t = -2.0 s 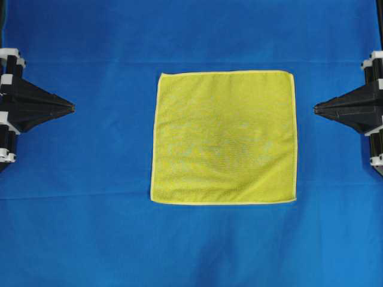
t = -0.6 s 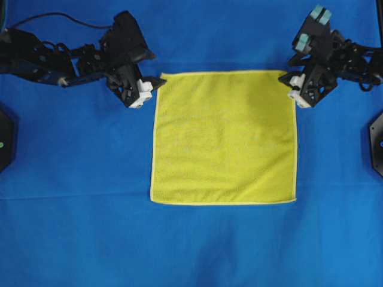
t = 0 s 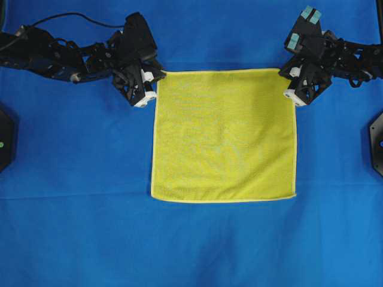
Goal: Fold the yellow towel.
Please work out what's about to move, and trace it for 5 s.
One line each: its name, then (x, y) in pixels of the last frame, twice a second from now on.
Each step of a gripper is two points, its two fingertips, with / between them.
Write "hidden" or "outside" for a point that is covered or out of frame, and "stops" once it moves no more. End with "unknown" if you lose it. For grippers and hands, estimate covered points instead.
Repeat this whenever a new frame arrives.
yellow towel: (224, 136) (223, 130) (223, 130) (222, 148) (222, 157) (222, 160) (222, 160) (222, 160) (222, 160) (222, 160) (228, 147)
robot's left gripper: (164, 64)/(168, 73) (167, 60)/(168, 64) (169, 63)/(170, 68) (168, 127)/(168, 132) (162, 170)/(161, 175) (164, 176)/(163, 182) (162, 160)/(157, 195) (166, 120)/(168, 152) (162, 112)/(166, 139) (157, 130)/(158, 135) (160, 126)/(160, 132)
robot's right gripper: (280, 75)/(285, 66) (280, 68)/(285, 59) (284, 70)/(290, 61) (282, 118)/(286, 108) (282, 165)/(284, 154) (281, 173)/(284, 161) (276, 191)/(281, 157) (278, 146)/(290, 115) (280, 143)/(293, 115) (284, 134)/(288, 125) (285, 126)/(290, 117)

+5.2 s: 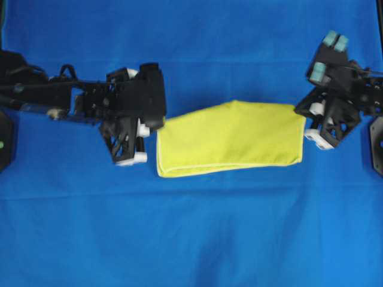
yellow towel: (232, 138) (241, 118) (250, 97) (247, 103) (269, 106) (283, 111) (255, 123) (240, 126) (233, 126) stops
robot's left gripper: (163, 127)/(164, 133) (169, 136)/(169, 143) (203, 174)/(202, 182) (252, 186)/(250, 193) (285, 194)/(283, 201) (284, 198)/(283, 204) (225, 199)/(224, 205) (221, 197)/(219, 208) (210, 181)/(202, 219) (178, 146)/(172, 186) (144, 100)/(144, 139)
robot's right gripper: (291, 115)/(296, 105) (300, 97)/(305, 86) (285, 39)/(293, 29) (246, 15)/(253, 5) (282, 16)/(291, 6) (288, 31)/(296, 21) (229, 47)/(234, 37) (225, 49)/(231, 39) (225, 56)/(243, 27) (266, 59)/(284, 27) (302, 90)/(316, 57)

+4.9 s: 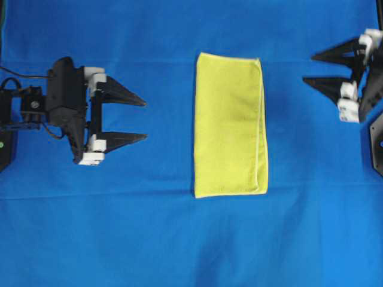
yellow towel: (230, 126) (230, 126) (230, 126) (230, 126) (231, 124) (230, 113) (228, 103) (227, 116) (227, 132) (226, 137) (226, 138)
robot's left gripper: (146, 100)/(146, 140) (155, 90)/(156, 129) (186, 47)/(197, 79) (202, 44)/(215, 71) (209, 59)/(211, 63) (208, 39)/(210, 43) (208, 34)/(210, 38) (203, 69)/(205, 74) (200, 132)/(200, 138) (204, 156)/(203, 161) (206, 146)/(204, 171)
robot's right gripper: (300, 86)/(314, 53) (298, 87)/(313, 55) (265, 68)/(284, 41) (250, 71)/(267, 45) (258, 66)/(263, 57) (265, 50)/(272, 41) (266, 38)/(273, 29) (270, 76)/(276, 64) (264, 124)/(269, 113) (260, 144)/(265, 133) (250, 159)/(261, 131)

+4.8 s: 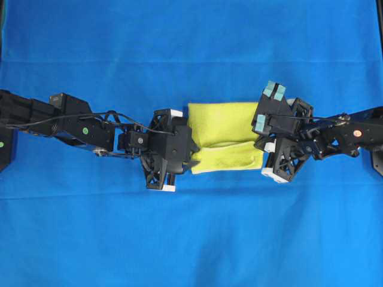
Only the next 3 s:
robot's left gripper: (205, 152)/(203, 166) (205, 146)/(202, 172) (179, 139)/(174, 168) (125, 126)/(121, 156) (73, 120)/(69, 149) (66, 116)/(62, 145) (65, 116)/(61, 145)
robot's right gripper: (255, 149)/(260, 136) (250, 166)/(261, 134) (267, 151)/(276, 114) (309, 127)/(319, 89) (326, 124)/(335, 90) stops

